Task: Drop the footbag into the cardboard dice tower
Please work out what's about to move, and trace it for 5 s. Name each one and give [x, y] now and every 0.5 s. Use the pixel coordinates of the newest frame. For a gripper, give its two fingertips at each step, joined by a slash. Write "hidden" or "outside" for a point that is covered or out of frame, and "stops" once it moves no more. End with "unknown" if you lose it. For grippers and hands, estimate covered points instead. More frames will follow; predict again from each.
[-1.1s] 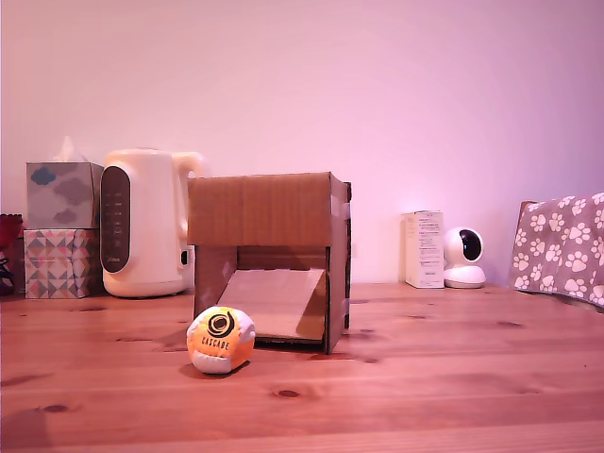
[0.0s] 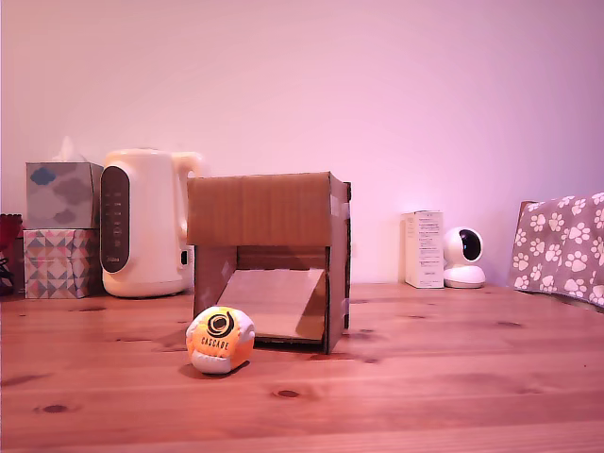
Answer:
orange and white footbag: [220, 340] [220, 340] [220, 340] [220, 340] [220, 340] [218, 325] [212, 289] [198, 185] [222, 150] [255, 137] [283, 138]
gripper: outside [48, 124]/[48, 123] [144, 220]/[144, 220] [143, 268]/[189, 248] [199, 284]/[250, 275] [204, 353]/[252, 350] [218, 339]/[226, 338] [204, 208]/[211, 205] [219, 60]/[225, 56] [276, 96]/[283, 92] [289, 134]/[297, 130]

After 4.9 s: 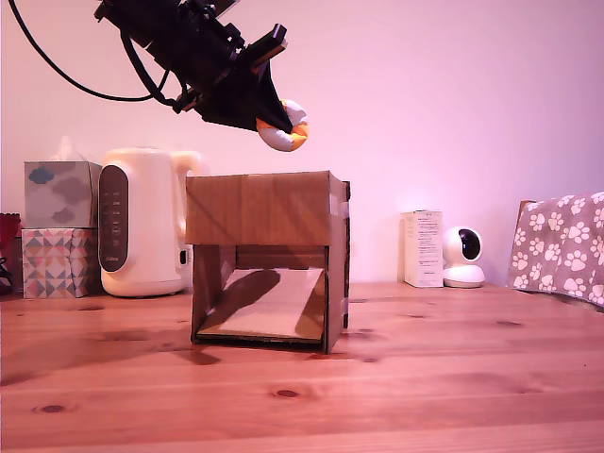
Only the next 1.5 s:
orange and white footbag: [282, 126] [273, 233] [256, 335] [256, 335]
gripper: [290, 134]/[296, 131] [276, 126]/[308, 110] [257, 60]/[258, 59] [205, 98]/[205, 98]

